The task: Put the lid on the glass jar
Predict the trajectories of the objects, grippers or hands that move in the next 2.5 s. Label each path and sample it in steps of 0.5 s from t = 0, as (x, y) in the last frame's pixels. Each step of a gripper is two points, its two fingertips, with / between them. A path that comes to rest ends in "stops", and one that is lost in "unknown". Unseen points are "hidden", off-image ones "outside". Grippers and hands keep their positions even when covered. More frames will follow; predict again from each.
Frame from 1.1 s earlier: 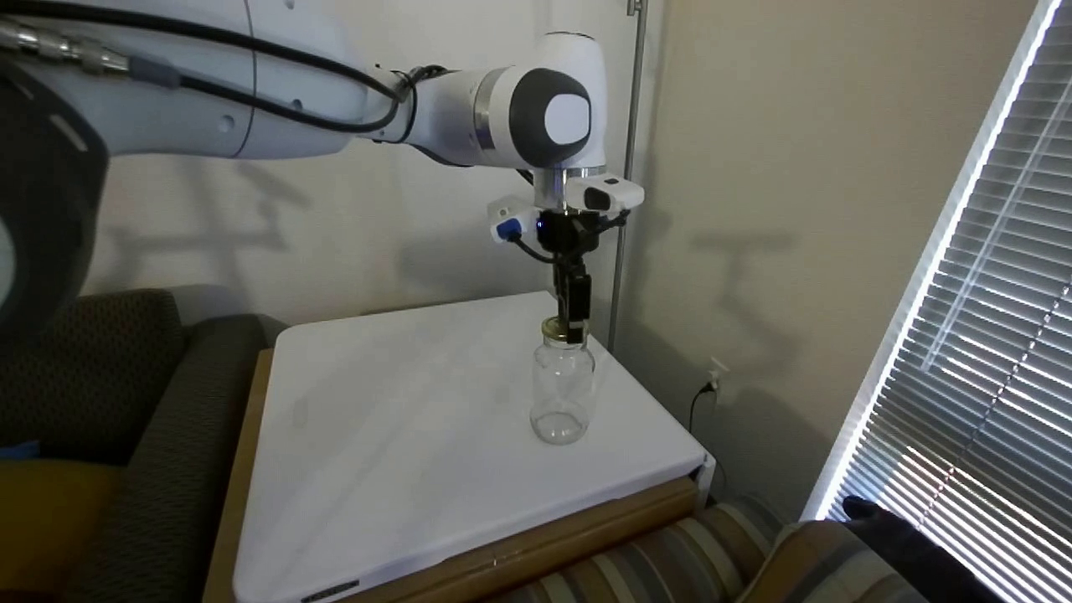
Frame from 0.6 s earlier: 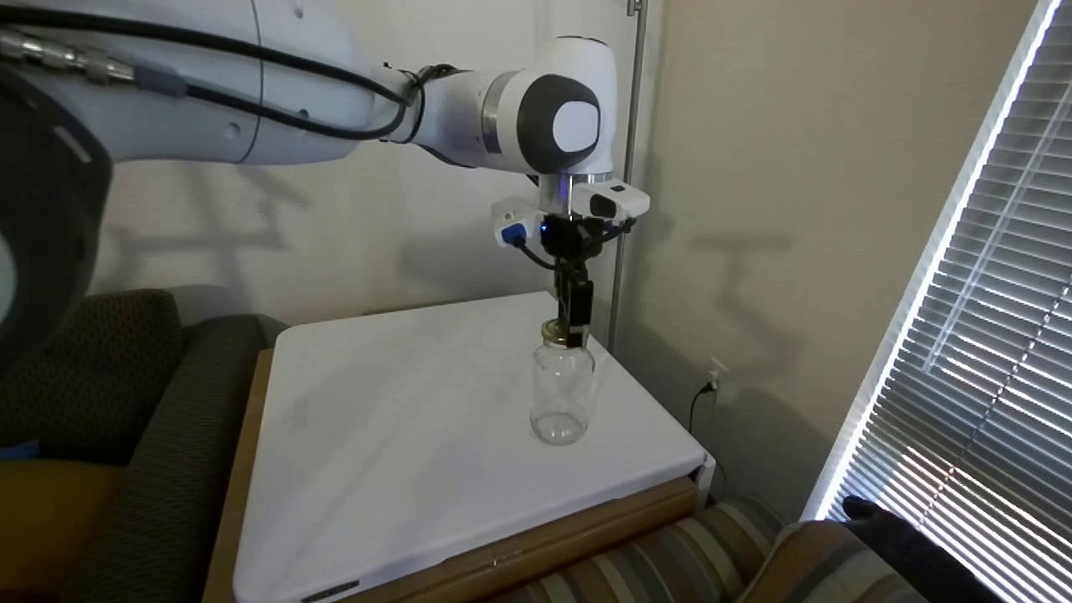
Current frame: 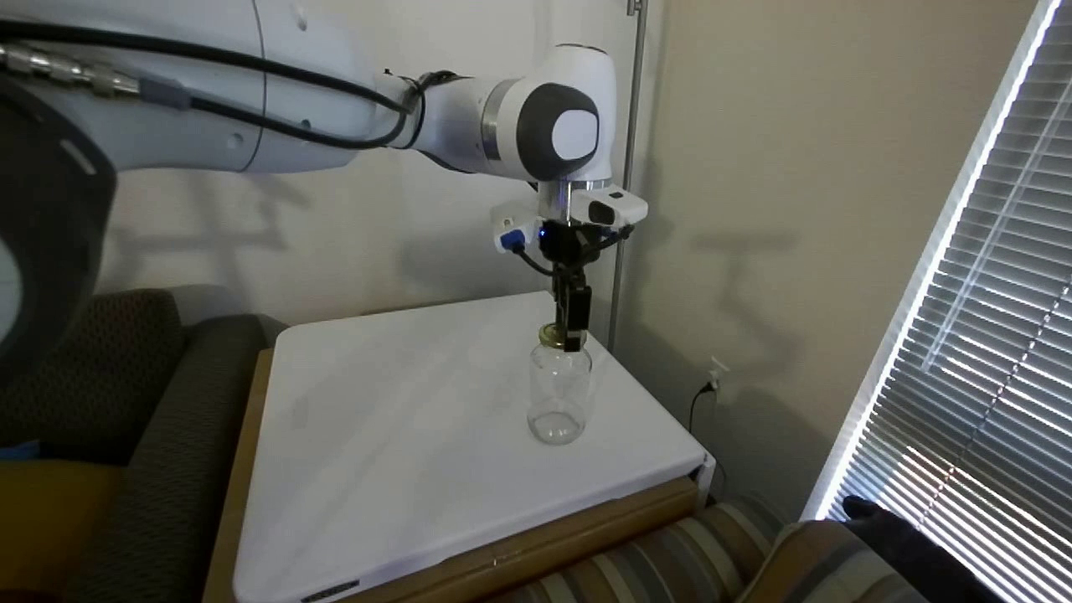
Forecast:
gripper: (572, 350)/(564, 328) (572, 350)/(564, 328) (570, 366)/(558, 336) (571, 363)/(559, 333) (573, 348)/(561, 320) (578, 315)/(565, 290)

